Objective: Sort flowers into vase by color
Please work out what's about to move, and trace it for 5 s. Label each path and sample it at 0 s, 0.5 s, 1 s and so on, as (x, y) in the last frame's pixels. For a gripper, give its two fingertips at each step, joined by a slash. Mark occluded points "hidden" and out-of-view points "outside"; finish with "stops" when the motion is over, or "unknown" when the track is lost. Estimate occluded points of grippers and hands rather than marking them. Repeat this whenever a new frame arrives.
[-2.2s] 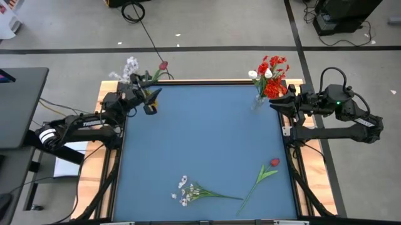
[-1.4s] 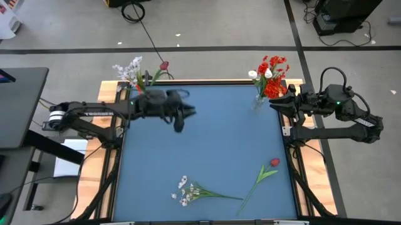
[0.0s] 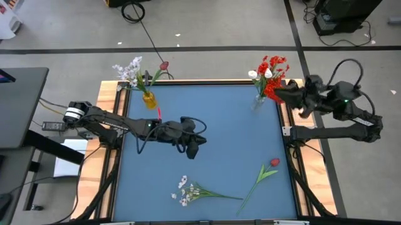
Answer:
red tulip with green stem: (262, 178) (262, 178) (262, 178) (262, 178) (262, 178) (258, 174) (236, 153) (220, 133) (207, 115) (188, 96) (169, 78)
robot's left gripper: (206, 139)/(206, 140) (184, 144)/(185, 145) (172, 153)/(173, 155) (164, 148)/(166, 152) (162, 150)/(164, 155) (162, 150)/(164, 155) (173, 149)/(175, 154) (203, 142)/(205, 147) (212, 120)/(214, 124) (212, 118)/(212, 119) (179, 83)/(179, 83)
robot's right gripper: (274, 94)/(272, 91) (244, 117)/(247, 117) (255, 162)/(260, 164) (259, 186)/(264, 187) (255, 183)/(260, 184) (254, 184)/(259, 185) (245, 177)/(246, 177) (220, 143)/(220, 143) (215, 131)/(215, 131) (213, 126)/(213, 125) (226, 124)/(228, 120)

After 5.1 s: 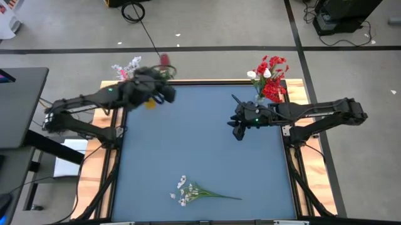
red tulip with green stem: (165, 74) (136, 64) (134, 64) (138, 61) (139, 63) (140, 64) (144, 71) (148, 80) (148, 85) stops
robot's left gripper: (169, 78)/(169, 78) (139, 67)/(139, 67) (135, 67)/(135, 67) (140, 63)/(141, 63) (138, 66)/(139, 66) (140, 64)/(140, 65) (145, 73)/(145, 73) (141, 81)/(145, 82) (125, 89)/(136, 91) (150, 97)/(157, 102) (174, 139)/(174, 149)
robot's right gripper: (227, 124)/(230, 119) (229, 118)/(232, 113) (228, 112)/(231, 108) (227, 109)/(230, 105) (227, 108)/(230, 104) (227, 108)/(230, 104) (227, 108)/(230, 104) (228, 107)/(232, 103) (224, 122)/(227, 118) (216, 164)/(218, 159) (209, 194)/(210, 189)

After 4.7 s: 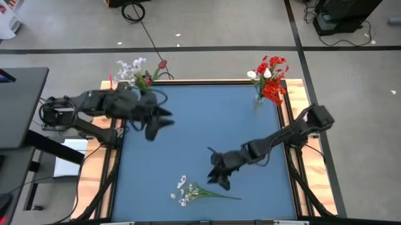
white flower sprig: (198, 193) (197, 194) (196, 188) (196, 156) (199, 125) (193, 111) (186, 97) (177, 85) (159, 84) (140, 82) (133, 81)
robot's left gripper: (171, 112)/(173, 120) (176, 149)/(176, 159) (178, 158)/(180, 167) (172, 139)/(174, 147) (183, 133)/(186, 142) (200, 117)/(202, 126) (204, 112)/(204, 113) (174, 92)/(174, 92) (147, 92)/(147, 92) (143, 88)/(143, 88) (138, 81)/(138, 81)
robot's right gripper: (209, 181)/(209, 176) (213, 202)/(213, 196) (212, 199)/(213, 199) (203, 169)/(203, 168) (207, 142)/(207, 142) (206, 128)/(206, 128) (204, 121)/(203, 120) (208, 109)/(207, 105) (214, 106)/(214, 102) (215, 101)/(215, 97) (217, 96)/(217, 93)

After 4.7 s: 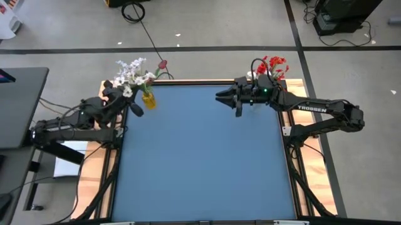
white flower sprig: (133, 82) (133, 80) (133, 78) (133, 77) (133, 81) (133, 85) (133, 89) stops
robot's left gripper: (140, 84)/(140, 85) (137, 80)/(138, 80) (141, 81)/(141, 81) (134, 82)/(139, 83) (121, 88)/(132, 91) (118, 76)/(127, 81) (168, 75)/(169, 80) (192, 92)/(192, 92) (193, 120)/(193, 120) (172, 129)/(172, 129) (163, 131)/(163, 131)
robot's right gripper: (216, 98)/(216, 95) (217, 95)/(217, 92) (217, 94)/(217, 91) (217, 94)/(218, 91) (217, 96)/(217, 93) (226, 92)/(227, 89) (235, 97)/(235, 96) (230, 107)/(230, 107) (230, 112)/(230, 111) (238, 115)/(238, 115) (241, 121)/(241, 121)

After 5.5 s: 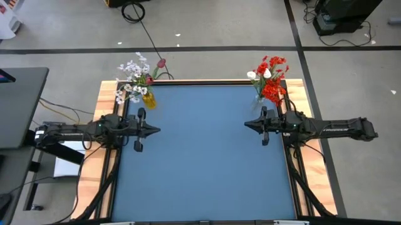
robot's right gripper: (244, 123)/(244, 123) (251, 122)/(251, 122) (250, 124)/(250, 124) (251, 125)/(251, 125) stops

